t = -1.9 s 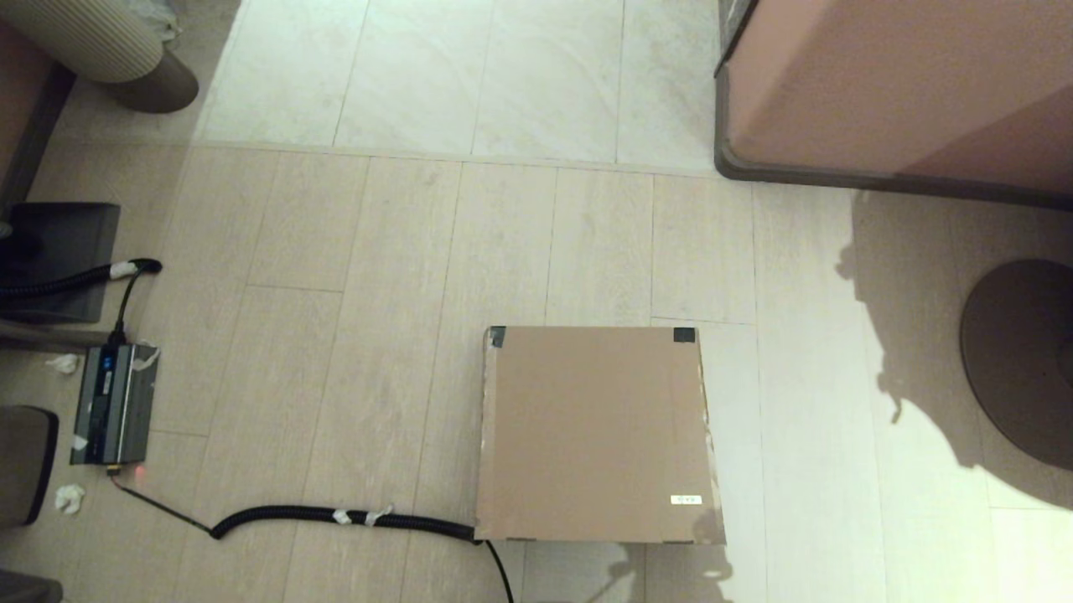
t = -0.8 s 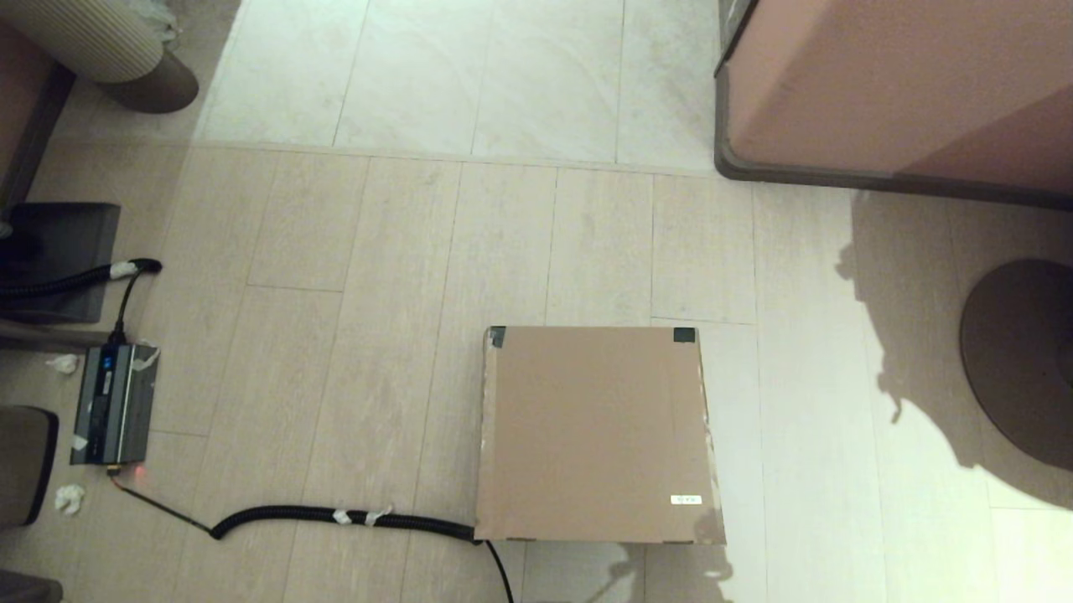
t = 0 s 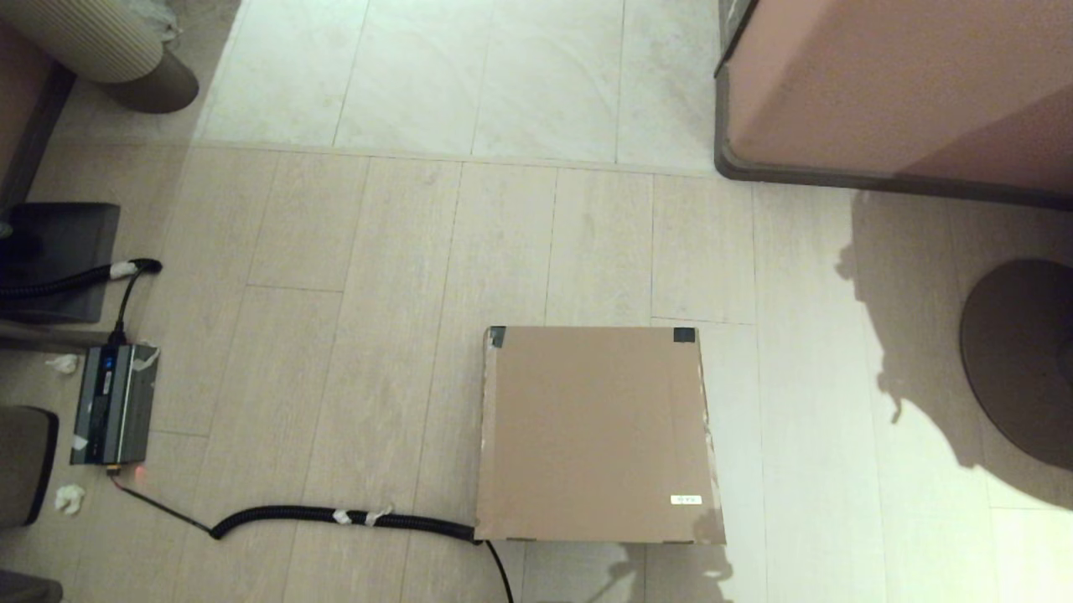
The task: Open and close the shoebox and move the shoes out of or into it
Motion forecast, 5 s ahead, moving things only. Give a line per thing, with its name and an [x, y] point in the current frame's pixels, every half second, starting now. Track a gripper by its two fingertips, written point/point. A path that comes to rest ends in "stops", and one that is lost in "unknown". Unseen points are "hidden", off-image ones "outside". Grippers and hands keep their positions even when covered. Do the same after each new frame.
robot's left gripper: outside outside [248, 475]/[250, 474] [368, 452]/[369, 451] [424, 467]/[426, 467] [433, 464]/[435, 464] [454, 466]/[456, 465] [464, 468]/[466, 467] [462, 470]/[464, 470] [476, 461]/[478, 460] [474, 442]/[476, 441]
robot's right gripper: outside outside [930, 507]/[932, 507] [789, 475]/[791, 476] [739, 491]/[740, 491] [718, 515]/[719, 515] [717, 517]/[719, 517] [716, 513]/[717, 513] [713, 511]/[715, 511] [711, 511]/[712, 511] [716, 502]/[718, 502]

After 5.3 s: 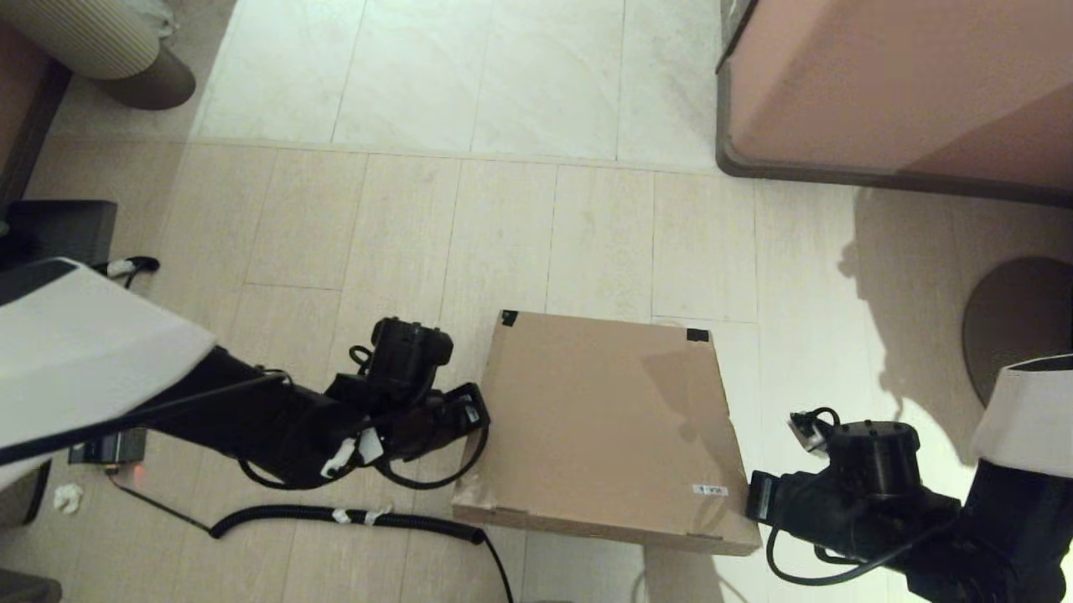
brown cardboard shoebox: [602, 432] [600, 418] [603, 414] [606, 406] [608, 389] [617, 341] [606, 341] [597, 345] stops
robot's left gripper: [469, 424]/[471, 423] [465, 377]/[467, 376] [464, 354]/[466, 353] [453, 331]/[455, 330] [403, 285]/[404, 284] [388, 301]/[390, 299] [389, 337]/[391, 335] [408, 402]/[410, 401] [392, 421]/[395, 420] [396, 419]/[399, 418] [393, 412]/[395, 411]
robot's right gripper: [718, 488]/[720, 489] [715, 449]/[716, 451] [727, 430]/[728, 432] [748, 413]/[749, 415] [754, 386]/[754, 389] [754, 317]/[754, 320] [745, 265]/[746, 267] [707, 321]/[709, 323] [680, 394]/[683, 394] [650, 429]/[663, 430] [606, 444]/[654, 447]

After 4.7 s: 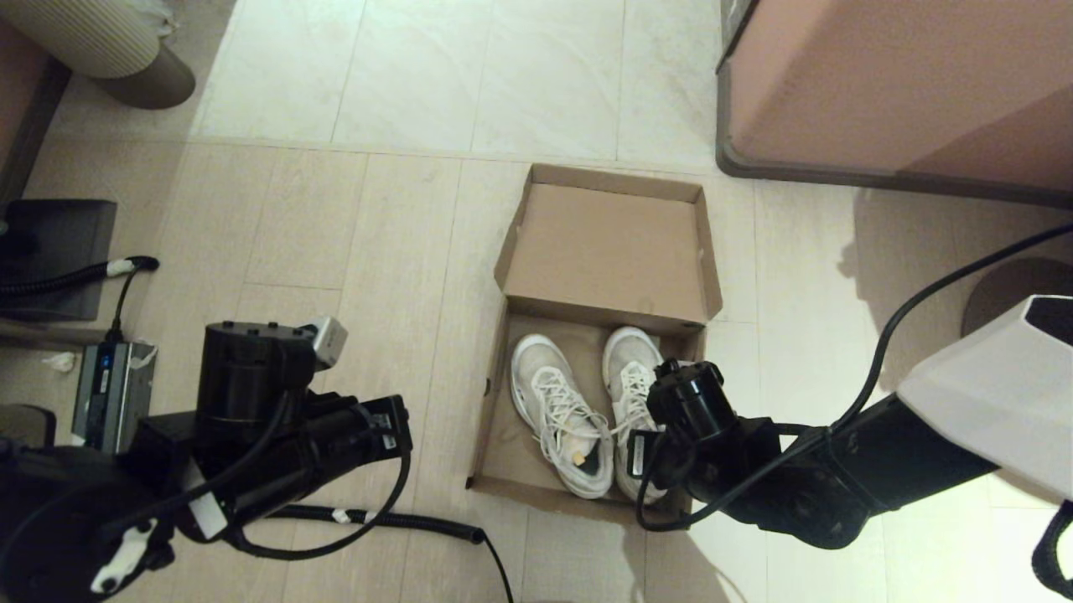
white sneaker: [562, 417] [562, 417] [562, 417] [562, 416] [564, 412] [567, 408] [574, 407] [579, 398] [600, 394] [670, 409] [796, 368]
white sneaker: [640, 415] [640, 415] [640, 415] [641, 414] [642, 409] [642, 408] [642, 421] [647, 420] [679, 419] [775, 443] [897, 412]
robot's left gripper: [395, 416]/[397, 416] [388, 404]/[391, 403] [383, 393]/[386, 393] [377, 388]/[380, 388] [374, 385]/[377, 384] [373, 383]/[376, 382] [366, 379]/[368, 379] [358, 380]/[361, 379] [355, 377]/[358, 376] [307, 380]/[309, 379] [288, 373]/[291, 372]
robot's right gripper: [629, 441]/[663, 444] [589, 449]/[645, 450] [568, 460]/[627, 455] [569, 447]/[629, 445] [583, 435]/[638, 436] [601, 438]/[623, 438] [603, 439]/[621, 439] [604, 423]/[621, 426] [629, 414]/[647, 417] [703, 439]/[724, 441] [863, 384]/[886, 392]

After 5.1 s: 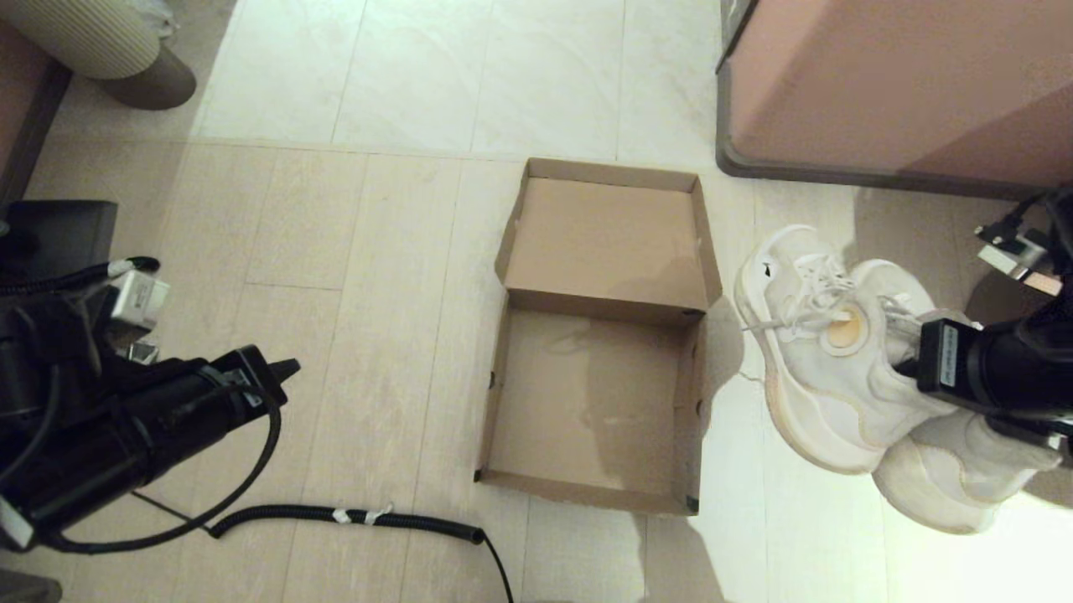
white sneaker: [833, 353] [797, 355] [756, 372] stops
white sneaker: [931, 400] [880, 389] [823, 399] stops
robot's left gripper: [286, 371]/[289, 370] [292, 361]/[294, 360] [291, 362]/[293, 361] [277, 363]/[279, 361] [262, 370]/[264, 369] [250, 362]/[252, 360] [234, 372]/[236, 371] [158, 483]/[161, 482] [110, 539]/[113, 537] [140, 448]/[143, 446] [169, 411]/[172, 409]
robot's right gripper: [870, 376]/[893, 384] [830, 379]/[848, 385] [787, 397]/[801, 401] [780, 413]/[805, 419] [773, 423]/[820, 434] [784, 417]/[844, 431] [816, 411]/[879, 425] [926, 448]/[930, 448] [1010, 502]/[1014, 504] [876, 422]/[902, 429] [804, 409]/[859, 425]

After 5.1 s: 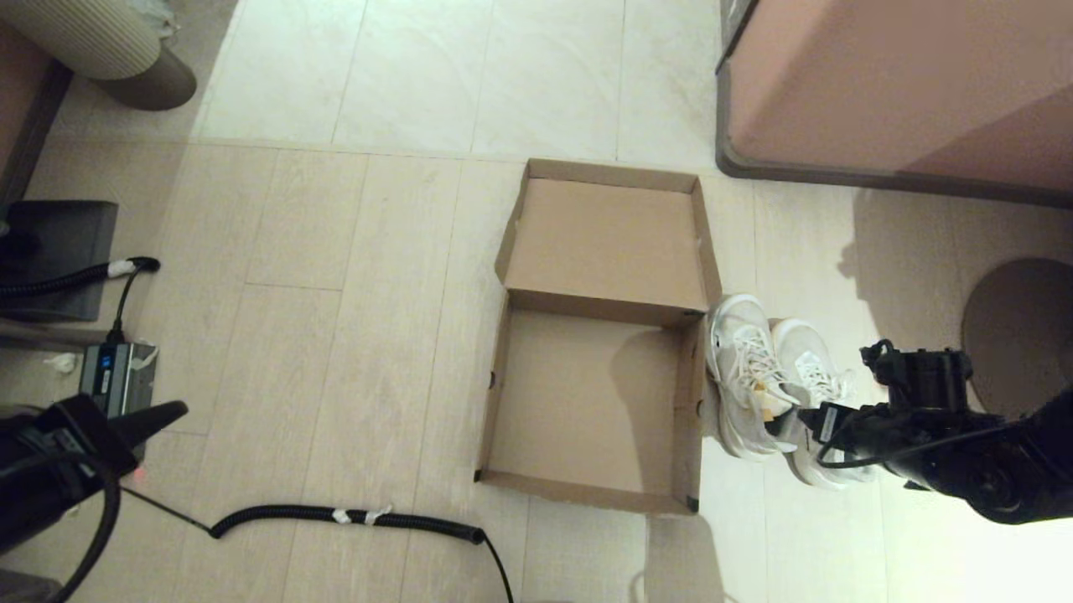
white sneaker: [749, 375] [749, 375] [749, 376] [752, 380] [768, 386] [762, 363] [753, 336] [665, 321] [603, 361] [568, 392] [563, 405]
white sneaker: [821, 404] [820, 404] [816, 404] [816, 407] [831, 414] [837, 393] [842, 367] [748, 349] [677, 377] [633, 400] [625, 409]
robot's left gripper: [172, 413]/[174, 411] [181, 409]/[184, 408] [180, 406]/[182, 405] [175, 401]/[178, 400] [167, 403]/[170, 402] [182, 416]/[185, 414] [197, 398]/[200, 397] [219, 378]/[222, 377] [232, 367]/[235, 366] stops
robot's right gripper: [800, 410]/[857, 427] [775, 421]/[835, 438] [764, 420]/[823, 437] [781, 425]/[809, 433] [803, 427]/[820, 432] [849, 406]/[867, 411] [836, 386]/[856, 389] [719, 367]/[738, 368] [634, 406]/[651, 404] [612, 423]/[627, 421] [605, 432]/[619, 429]

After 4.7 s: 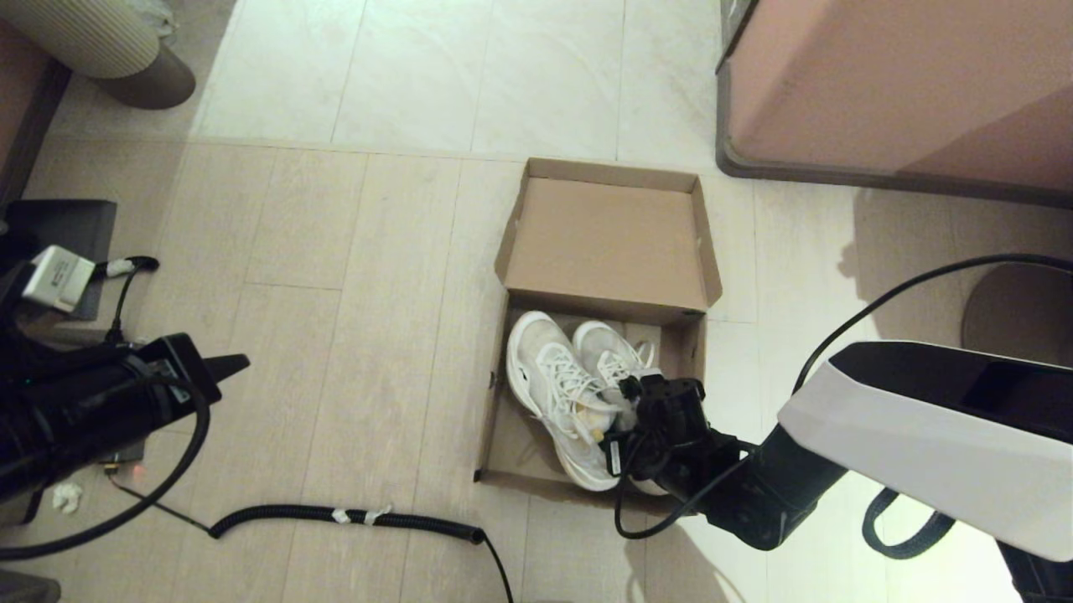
robot's left gripper: [234, 367]/[237, 366] [230, 373]/[233, 372] [244, 372]/[246, 370] [276, 342]/[279, 341] [245, 413]/[248, 412] [220, 402]/[223, 400] [340, 300]/[342, 299] [461, 318]/[462, 317] [492, 376]/[494, 376] [504, 427]/[506, 428] [502, 442]/[504, 442]
robot's right gripper: [608, 430]/[622, 427] [598, 436]/[625, 431] [600, 432]/[649, 422] [640, 426]/[707, 414] [710, 431]/[748, 426] [809, 402]/[812, 402] [750, 330]/[753, 330] [714, 321]/[716, 321] [700, 331]/[702, 331] [687, 363]/[689, 363] [669, 391]/[671, 391]

